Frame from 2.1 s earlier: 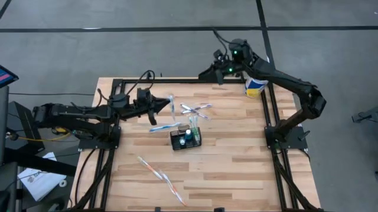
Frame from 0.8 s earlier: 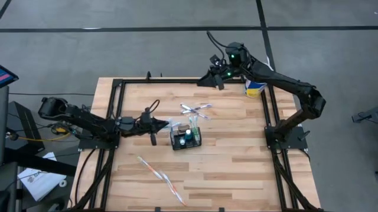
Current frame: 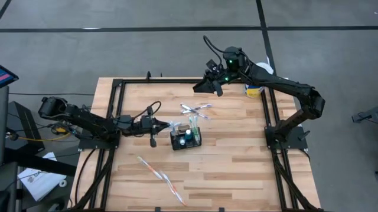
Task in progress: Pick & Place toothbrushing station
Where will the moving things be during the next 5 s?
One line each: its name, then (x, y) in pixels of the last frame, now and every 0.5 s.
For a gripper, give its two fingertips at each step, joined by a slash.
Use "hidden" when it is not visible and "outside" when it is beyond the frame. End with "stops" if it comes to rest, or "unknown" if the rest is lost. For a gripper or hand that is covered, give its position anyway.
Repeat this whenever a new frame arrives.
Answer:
blue toothbrush: (165, 127) (165, 127) (165, 127) (165, 127) (165, 127) (165, 127) (165, 126) (164, 126) (164, 126) (166, 100) (139, 77)
robot's left gripper: (171, 124)/(171, 124) (168, 131)/(168, 131) (168, 127)/(168, 135) (166, 117)/(168, 126) (165, 110)/(168, 117) (164, 114)/(166, 118) (176, 119)/(177, 123) (176, 123)/(177, 126) (176, 124)/(176, 124) (171, 95)/(171, 96) (139, 70)/(139, 70)
robot's right gripper: (194, 91)/(193, 89) (194, 91)/(193, 89) (194, 91)/(193, 89) (195, 90)/(194, 89) (197, 85)/(195, 83) (198, 75)/(196, 73) (198, 72)/(196, 71) (200, 71)/(197, 69) (200, 69)/(198, 67) (202, 70)/(199, 68) (204, 67)/(201, 65)

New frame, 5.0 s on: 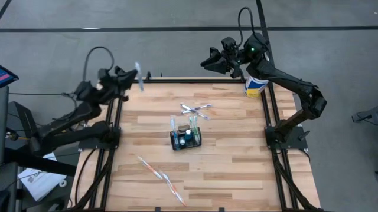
blue toothbrush: (139, 77) (149, 98) (177, 120) (176, 126) (173, 124) (172, 123) (177, 126) (177, 128) (174, 128) (173, 131) (174, 133)
robot's left gripper: (139, 70)/(139, 70) (143, 91)/(143, 91) (178, 113)/(178, 113) (173, 119)/(173, 119) (169, 118)/(169, 118) (172, 119)/(172, 119) (178, 119)/(178, 119) (182, 124)/(182, 124) (174, 125)/(174, 125) (172, 129)/(172, 129) (172, 132)/(172, 134)
robot's right gripper: (204, 67)/(201, 65) (204, 67)/(201, 65) (205, 71)/(201, 68) (204, 76)/(200, 74) (203, 78)/(199, 76) (202, 78)/(199, 76) (202, 78)/(199, 76) (202, 80)/(198, 78) stops

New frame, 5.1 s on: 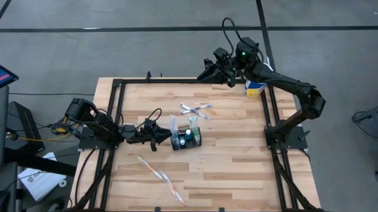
robot's left gripper: (172, 132)/(172, 134) (168, 120)/(169, 128) (155, 98)/(154, 103) (164, 108)/(165, 112) (147, 121)/(151, 121) (142, 150)/(149, 149) (142, 158)/(148, 156) (148, 158)/(152, 157) (147, 158)/(150, 156) (144, 165)/(150, 164) (140, 157)/(144, 160)
robot's right gripper: (201, 82)/(198, 79) (201, 81)/(198, 79) (201, 74)/(197, 71) (196, 62)/(194, 59) (196, 66)/(194, 62) (199, 83)/(196, 80) (201, 85)/(197, 82) (201, 85)/(197, 82) (201, 81)/(198, 78) (202, 80)/(198, 77) (198, 79)/(195, 76)

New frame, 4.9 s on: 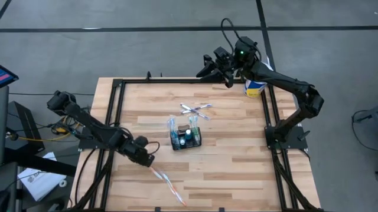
orange toothbrush: (151, 168) (151, 168) (151, 168) (151, 168) (151, 168) (152, 162) (155, 148) (165, 124) (167, 104) (169, 85) (171, 83)
robot's left gripper: (144, 161)/(148, 163) (131, 148)/(132, 153) (136, 151)/(133, 158) (140, 156)/(138, 162) (141, 158)/(140, 163) (139, 162)/(139, 162) (139, 154)/(139, 154) (152, 134)/(153, 134) (156, 102)/(156, 102) (159, 98)/(159, 98) (161, 97)/(161, 97)
robot's right gripper: (200, 80)/(197, 76) (192, 69)/(190, 66) (190, 68)/(188, 66) (191, 70)/(188, 68) (191, 72)/(189, 70) (192, 72)/(189, 69) (193, 70)/(190, 67) (187, 87)/(185, 82) (191, 80)/(190, 74) (187, 78)/(188, 72) (182, 78)/(183, 72)

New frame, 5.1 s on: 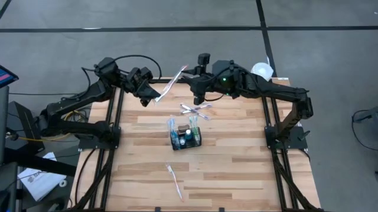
orange toothbrush: (171, 83) (171, 83) (169, 87) (171, 90) (171, 87) (172, 87) (169, 80) (168, 79) (171, 81) (165, 54) (157, 49)
robot's left gripper: (160, 97)/(160, 97) (160, 97)/(160, 97) (160, 101)/(160, 101) (163, 102)/(163, 102) (161, 96)/(161, 96) (161, 96)/(161, 96) (161, 87)/(160, 86) (161, 84)/(156, 80) (158, 68)/(151, 64) (150, 50)/(146, 55) (141, 43)/(138, 50)
robot's right gripper: (182, 78)/(182, 72) (181, 76)/(181, 70) (180, 78)/(180, 73) (178, 76)/(178, 72) (179, 67)/(179, 65) (180, 65)/(180, 64) (182, 62)/(182, 62) (181, 66)/(181, 66) (183, 70)/(183, 70) (178, 49)/(178, 49) (162, 58)/(162, 58)

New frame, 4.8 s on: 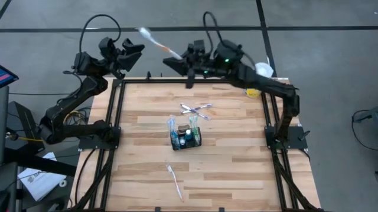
orange toothbrush: (162, 47) (148, 52) (145, 54) (143, 56) (144, 55) (146, 55) (143, 53) (150, 73) (161, 99) (170, 118) (174, 126)
robot's left gripper: (145, 46)/(142, 53) (138, 42)/(135, 50) (131, 39)/(128, 48) (135, 41)/(131, 50) (134, 45)/(133, 46) (135, 45)/(135, 45) (132, 40)/(132, 40) (142, 65)/(142, 65) (161, 100)/(161, 100) (172, 114)/(172, 114) (176, 128)/(176, 128)
robot's right gripper: (165, 59)/(165, 59) (154, 64)/(154, 64) (151, 68)/(151, 68) (151, 69)/(151, 69) (150, 72)/(150, 72) (151, 81)/(150, 80) (161, 108)/(156, 102) (177, 102)/(177, 97) (194, 82)/(195, 77) (208, 65)/(209, 61) (211, 63)/(213, 59)

